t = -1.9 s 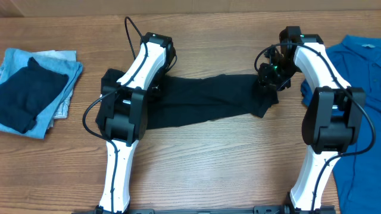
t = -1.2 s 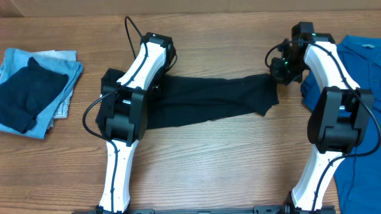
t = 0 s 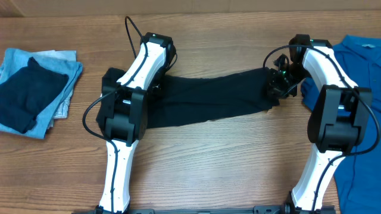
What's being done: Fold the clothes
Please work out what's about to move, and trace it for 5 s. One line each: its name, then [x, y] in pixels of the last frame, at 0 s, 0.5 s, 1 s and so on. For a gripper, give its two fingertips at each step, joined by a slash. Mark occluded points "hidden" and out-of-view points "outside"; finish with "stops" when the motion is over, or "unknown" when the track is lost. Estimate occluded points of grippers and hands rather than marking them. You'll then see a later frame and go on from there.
black garment with white tag: [182, 98] [183, 97] [183, 98] [183, 99] [183, 99] [182, 102] [182, 103] [181, 104] [181, 84] stops
robot's left gripper: [138, 102]/[139, 102] [138, 102]/[139, 102] [139, 102]/[140, 102] [139, 102]/[140, 102] [141, 105]/[141, 105] [126, 112]/[147, 115] [113, 89]/[132, 86] [131, 101]/[131, 101] [124, 64]/[129, 62] [144, 81]/[161, 79] [160, 92]/[161, 92]
robot's right gripper: [262, 95]/[270, 98] [274, 82]/[274, 82] [274, 100]/[274, 100] [276, 88]/[283, 89] [262, 103]/[263, 103] [264, 102]/[265, 102] [263, 100]/[265, 100] [263, 99]/[265, 99] [262, 90]/[265, 90] stops

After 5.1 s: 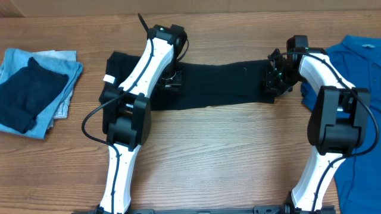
black garment with white tag: [181, 84] [181, 84] [181, 84] [181, 84] [181, 84] [181, 84] [181, 84] [182, 84] [182, 83] [183, 83] [192, 82]
robot's left gripper: [160, 93]/[169, 93] [145, 88]/[163, 88] [141, 85]/[146, 84] [114, 93]/[122, 90] [112, 76]/[126, 71] [156, 105]/[156, 105] [151, 114]/[151, 114] [152, 94]/[157, 94] [147, 97]/[163, 98] [147, 97]/[164, 98] [153, 63]/[172, 64]
robot's right gripper: [261, 90]/[265, 90] [259, 89]/[265, 90] [259, 89]/[265, 90] [259, 89]/[265, 90] [259, 89]/[265, 90] [259, 89]/[265, 90] [259, 89]/[265, 90] [258, 89]/[265, 90] [271, 66]/[291, 69] [262, 81]/[273, 82] [276, 72]/[276, 72]

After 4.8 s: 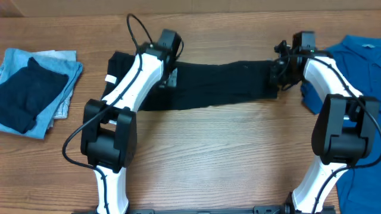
black garment with white tag: [183, 83] [206, 80] [189, 83] [187, 83] [186, 83] [186, 83] [186, 83] [187, 83] [191, 83] [194, 83] [211, 81]
robot's left gripper: [150, 88]/[166, 89] [128, 63]/[147, 60] [114, 64]/[134, 59] [114, 64]/[134, 59] [113, 66]/[134, 61] [126, 65]/[136, 63] [124, 67]/[138, 63] [156, 62]/[156, 62] [200, 90]/[201, 90] [197, 78]/[205, 79] [174, 56]/[180, 56]
robot's right gripper: [267, 81]/[267, 81] [292, 61]/[292, 61] [233, 64]/[233, 64] [209, 68]/[209, 68] [209, 61]/[220, 57] [227, 74]/[227, 74] [227, 90]/[229, 90] [229, 68]/[240, 67] [243, 64]/[261, 65] [228, 83]/[242, 82] [259, 81]/[259, 81]

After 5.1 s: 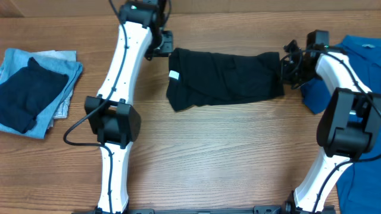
black garment with white tag: [224, 79] [217, 77] [205, 79] [197, 81] [190, 82] stops
robot's left gripper: [160, 54]/[166, 54] [142, 55]/[150, 54] [132, 57]/[142, 55] [132, 57]/[142, 55] [130, 58]/[144, 55] [171, 62]/[171, 62] [170, 72]/[175, 73] [178, 79]/[188, 80] [182, 104]/[189, 105] [191, 85]/[197, 85] [173, 69]/[185, 69]
robot's right gripper: [273, 79]/[273, 79] [247, 64]/[247, 64] [202, 69]/[202, 69] [196, 70]/[197, 69] [174, 84]/[192, 71] [225, 70]/[230, 69] [231, 72]/[237, 72] [265, 68]/[285, 73] [269, 71]/[294, 79] stops

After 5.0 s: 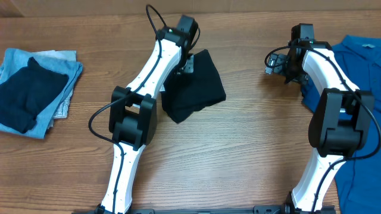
black garment with white tag: [190, 85] [190, 85] [189, 85] [188, 85] [191, 83] [185, 81] [151, 55] [67, 63] [17, 64] [31, 43] [31, 82]
robot's left gripper: [173, 69]/[185, 69] [153, 66]/[182, 63] [158, 98]/[183, 92] [157, 97]/[182, 91] [169, 92]/[184, 87] [174, 87]/[174, 87] [155, 56]/[156, 56] [60, 59]/[61, 58] [3, 61]/[3, 60] [22, 47]/[23, 46] [26, 90]/[27, 89]

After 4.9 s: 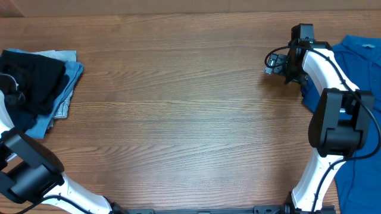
black garment with white tag: [32, 81] [28, 86] [27, 87] [27, 87] [23, 91] [26, 90] stops
robot's left gripper: [28, 82]/[29, 81] [13, 111]/[25, 92] outside [3, 99]/[3, 99] [9, 109]/[9, 109] [11, 54]/[37, 33] [38, 45]/[66, 26] stops
robot's right gripper: [270, 72]/[294, 79] [270, 72]/[294, 79] [270, 72]/[294, 79] [270, 72]/[294, 79] [270, 72]/[294, 79] [270, 72]/[294, 79] [270, 72]/[294, 79] [266, 71]/[291, 78] [275, 66]/[319, 55] [279, 125]/[314, 117] [266, 121]/[297, 114]

